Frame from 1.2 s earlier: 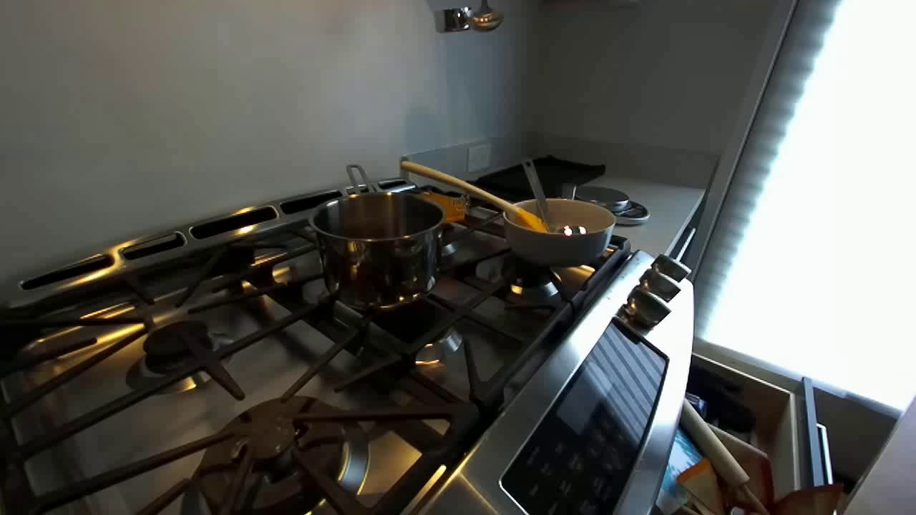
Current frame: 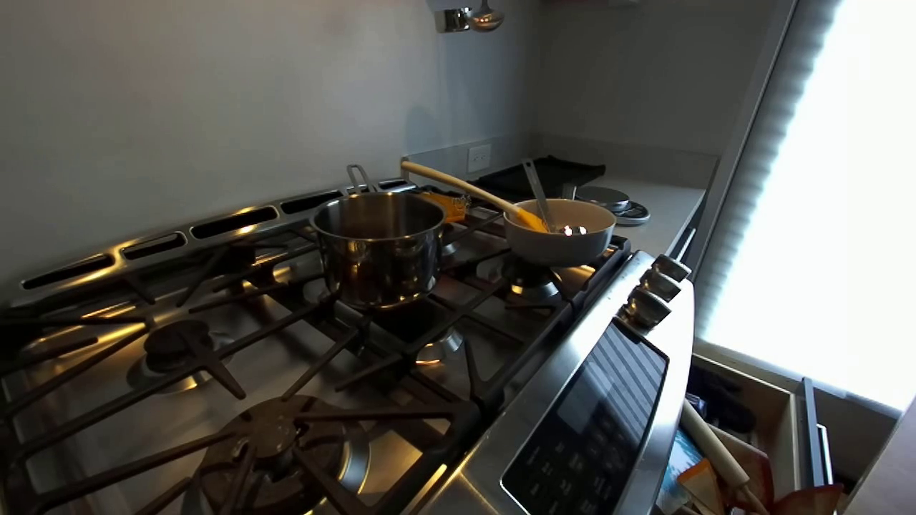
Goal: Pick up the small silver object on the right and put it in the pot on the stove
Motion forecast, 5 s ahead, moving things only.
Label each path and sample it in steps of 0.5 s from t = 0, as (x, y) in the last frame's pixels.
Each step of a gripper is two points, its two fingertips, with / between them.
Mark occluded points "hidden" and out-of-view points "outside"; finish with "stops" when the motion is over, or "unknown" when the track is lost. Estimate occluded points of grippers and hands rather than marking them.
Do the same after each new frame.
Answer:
gripper: outside (828, 85)/(755, 87) (808, 106)/(739, 110) (798, 114)/(730, 113) (756, 145)/(701, 136) (698, 156)/(656, 158) (678, 157)/(639, 159) (631, 173)/(604, 177) (600, 182)/(578, 190) (582, 184)/(565, 192) (568, 190)/(560, 193)

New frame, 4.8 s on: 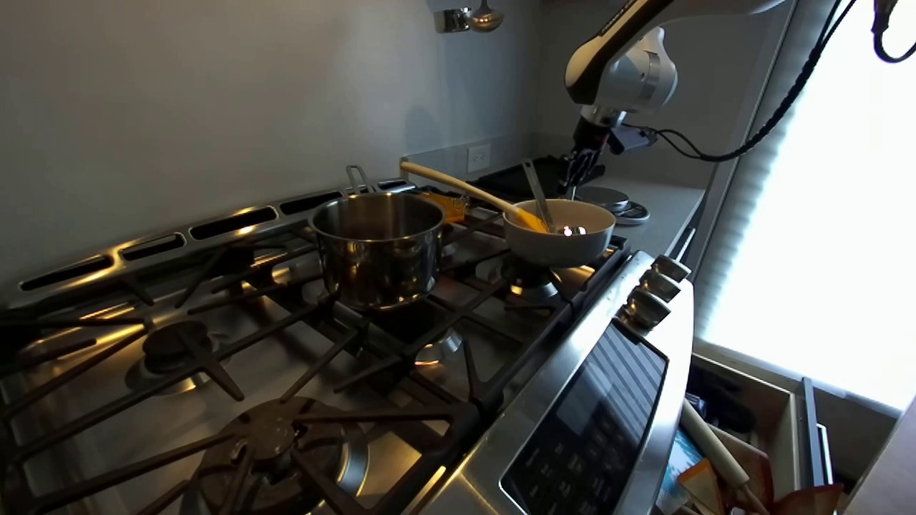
small silver metal cylinder: (567, 199) (572, 182) (584, 142) (571, 121) (522, 104) (502, 102) (443, 104) (422, 119) (400, 153) (380, 192) (362, 232)
gripper: (571, 189)/(561, 194) (573, 172)/(565, 175) (583, 130)/(575, 132) (579, 108)/(572, 108) (517, 91)/(513, 92) (514, 89)/(511, 90) (427, 86)/(429, 86) (412, 97)/(418, 95) (387, 140)/(393, 140) (368, 178)/(370, 185) (353, 209)/(353, 217)

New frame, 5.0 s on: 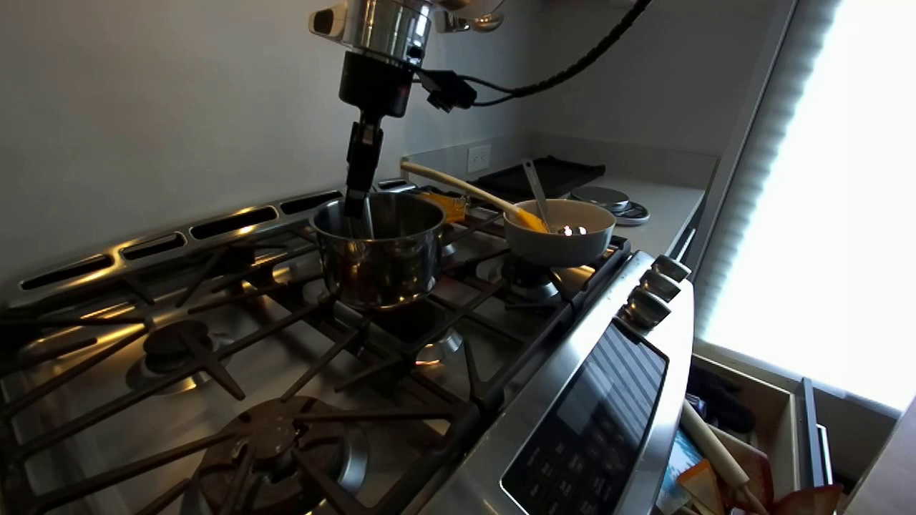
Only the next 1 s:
gripper: (353, 209)/(353, 217) (366, 217)/(364, 230) (362, 122)/(352, 144)

